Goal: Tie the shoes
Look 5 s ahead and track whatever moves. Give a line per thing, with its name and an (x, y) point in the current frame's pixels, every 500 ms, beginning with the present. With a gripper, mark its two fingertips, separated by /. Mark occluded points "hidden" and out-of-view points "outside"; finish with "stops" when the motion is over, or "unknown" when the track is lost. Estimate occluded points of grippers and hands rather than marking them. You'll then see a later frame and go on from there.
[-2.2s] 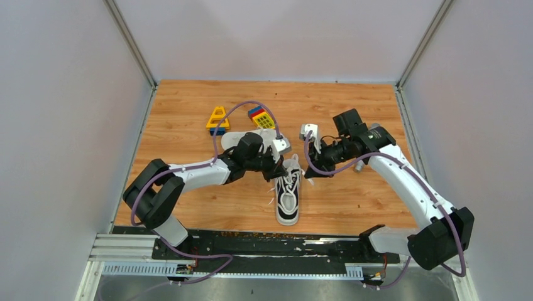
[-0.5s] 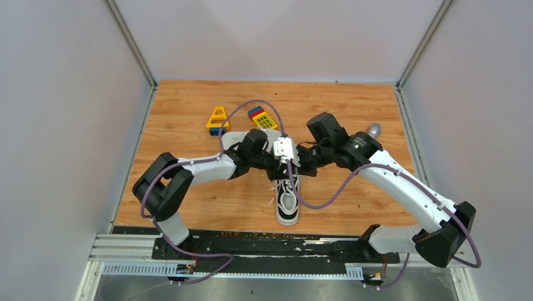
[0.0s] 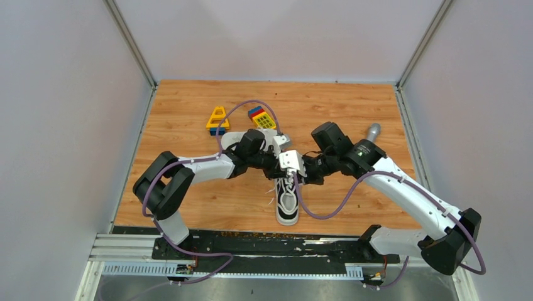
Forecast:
robot's right gripper: (294, 183)/(294, 182) (309, 208)/(308, 207) (305, 192)/(305, 185) (296, 175)/(297, 170) (295, 179)/(296, 175) (294, 177)/(294, 175) (295, 178)/(296, 176) (292, 177)/(292, 177) (290, 179)/(290, 179) (285, 177)/(285, 177) (286, 181)/(286, 181)

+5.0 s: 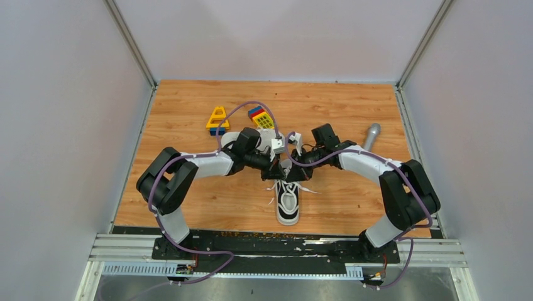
robot's right gripper: (285, 181)/(286, 181) (285, 178)/(285, 177) (284, 178)/(285, 178) (285, 179)/(285, 178) (285, 180)/(286, 179) (292, 174)/(293, 169) (291, 178)/(292, 173) (287, 177)/(288, 172) (286, 178)/(286, 175) (288, 172)/(289, 171) (291, 174)/(293, 171)

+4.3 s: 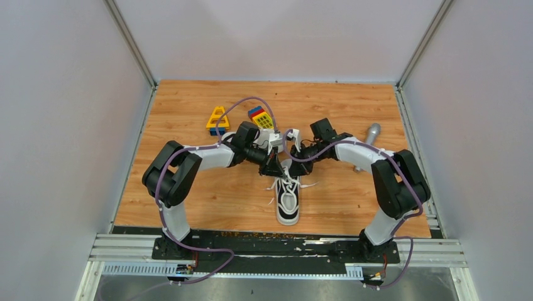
robot's right gripper: (287, 176)/(287, 175) (290, 171)/(290, 170) (295, 173)/(297, 170) (293, 175)/(294, 171) (294, 179)/(295, 176) (296, 181)/(296, 178) (293, 177)/(293, 177) (286, 179)/(286, 179) (288, 182)/(288, 182) (285, 179)/(286, 179) (283, 179)/(283, 179)

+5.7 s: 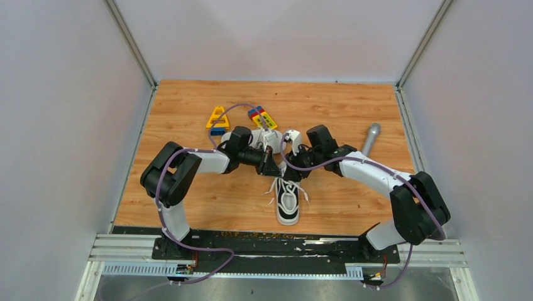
robot's right gripper: (284, 178)/(287, 174) (293, 168)/(295, 163) (290, 173)/(291, 169) (289, 173)/(290, 173) (292, 172)/(292, 172) (291, 174)/(291, 172) (290, 174)/(291, 172) (289, 173)/(290, 171) (288, 172)/(289, 171) (287, 173)/(288, 172) (290, 176)/(290, 175)

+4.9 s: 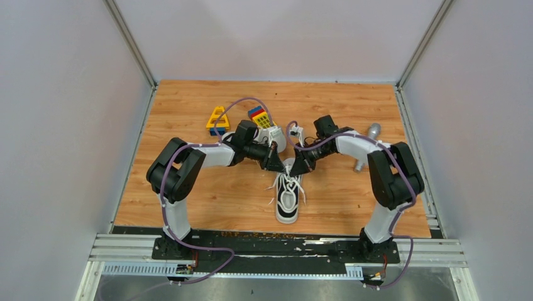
robot's right gripper: (289, 175)/(289, 175) (286, 173)/(287, 173) (292, 166)/(293, 166) (293, 165)/(294, 165) (293, 171)/(296, 169) (292, 172)/(298, 168) (296, 164)/(303, 159) (293, 169)/(297, 166) (294, 172)/(297, 169) stops

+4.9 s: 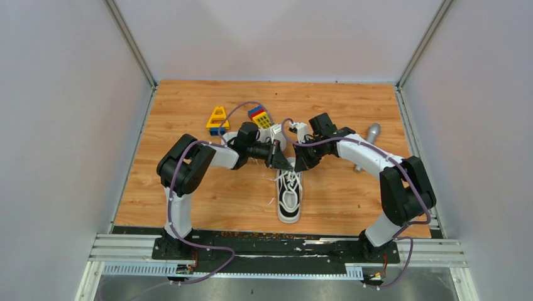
robot's right gripper: (295, 171)/(296, 171) (297, 170)/(297, 170) (299, 170)/(299, 170) (300, 169)/(301, 169) (300, 167)/(300, 167) (294, 170)/(296, 170) (300, 167)/(305, 166) (301, 159)/(306, 160) (299, 164)/(304, 166) (297, 169)/(298, 169) (298, 162)/(299, 162)

